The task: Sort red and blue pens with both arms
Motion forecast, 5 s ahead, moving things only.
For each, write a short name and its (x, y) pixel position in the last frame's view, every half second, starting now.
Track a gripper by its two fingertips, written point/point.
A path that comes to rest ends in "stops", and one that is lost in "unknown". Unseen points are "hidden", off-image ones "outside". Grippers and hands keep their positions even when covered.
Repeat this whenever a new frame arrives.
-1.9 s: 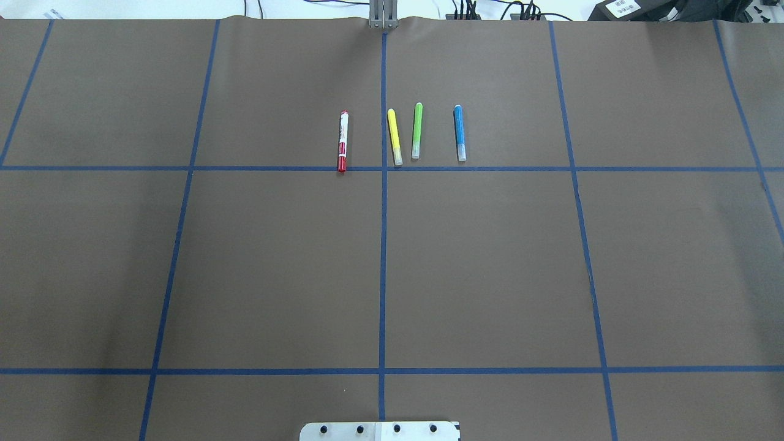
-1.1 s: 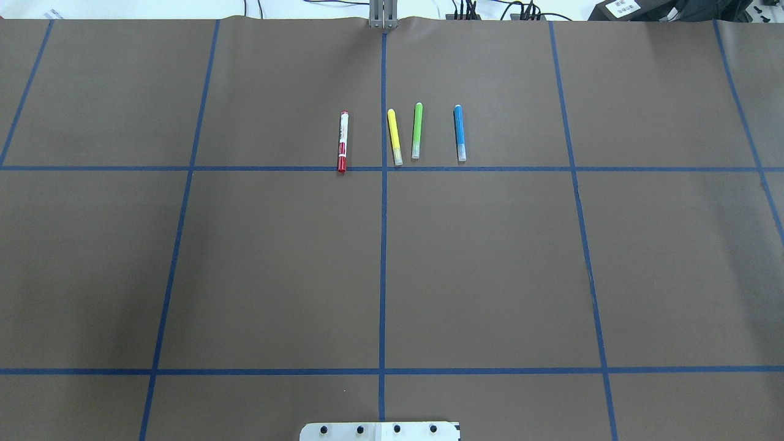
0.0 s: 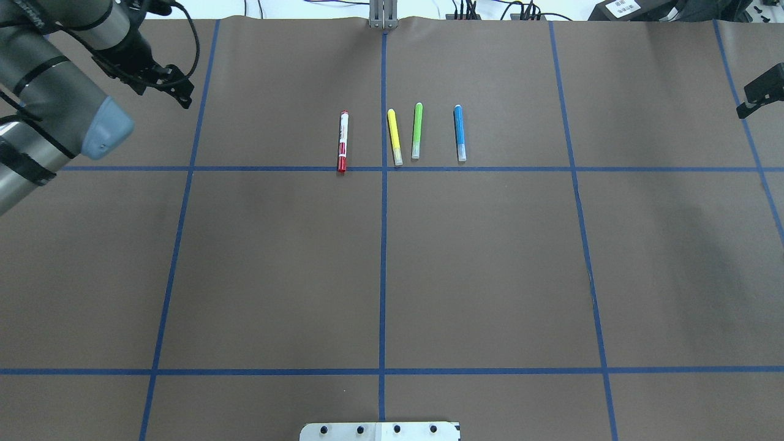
red and white pen: (343, 142) (343, 142) (343, 142) (343, 142) (343, 142) (342, 142) (339, 135) (335, 122) (275, 94) (195, 82) hidden
robot's left gripper: (151, 94)/(192, 107) (242, 98)/(283, 103) (297, 113)/(338, 118) (316, 140)/(354, 143) (322, 152)/(355, 155) (330, 161)/(357, 163) (340, 166)/(351, 167) (339, 148)/(347, 147) (283, 117)/(292, 115) (206, 109)/(216, 107) (122, 95)/(133, 93)
robot's right gripper: (740, 115)/outside (700, 114)/(747, 112) (698, 117)/(742, 112) (672, 116)/(717, 115) (632, 112)/(677, 110) (622, 110)/(668, 108) (621, 109)/(666, 107) (615, 101)/(661, 100) (562, 89)/(607, 91) (503, 96)/(546, 97) (473, 98)/(513, 97)

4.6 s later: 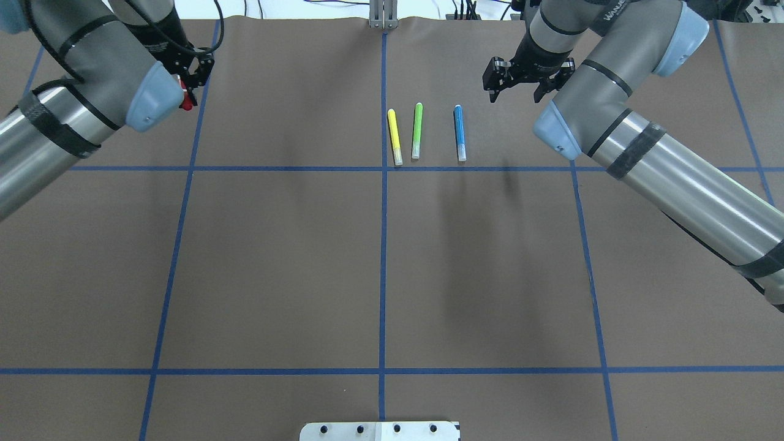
red and white pen: (175, 80) hidden hidden (45, 69) (44, 69) (20, 75) (14, 78) (12, 80) hidden hidden hidden
blue pen: (459, 132) (459, 132) (459, 132) (459, 132) (459, 132) (459, 132) (462, 129) (468, 122) (483, 107) (516, 88) (591, 57)
robot's left gripper: (187, 107)/(197, 105) (103, 91)/(114, 90) (64, 88)/(76, 87) (51, 93)/(63, 92) (50, 92)/(62, 92) (25, 99)/(38, 98) (19, 104)/(32, 103) (17, 105)/(30, 104) outside outside outside
robot's right gripper: (494, 98)/(536, 98) (468, 99)/(507, 98) (446, 119)/(483, 119) (444, 135)/(480, 134) (448, 145)/(478, 144) (448, 146)/(476, 146) (457, 144)/(468, 144) (458, 134)/(466, 134) (470, 121)/(478, 121) (511, 102)/(519, 101) (586, 75)/(595, 73)

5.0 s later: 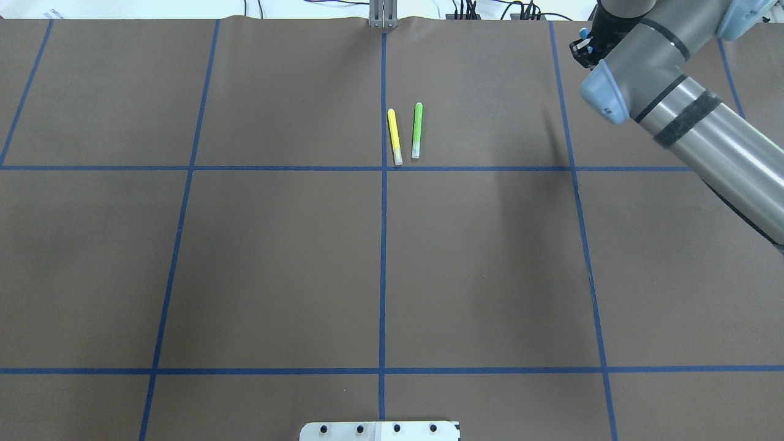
blue pen: (597, 55) (684, 38) (760, 47) hidden hidden hidden hidden hidden hidden hidden hidden
robot's right gripper: (592, 73)/(601, 71) (690, 50)/(700, 46) (778, 63)/outside outside outside outside outside outside outside outside outside

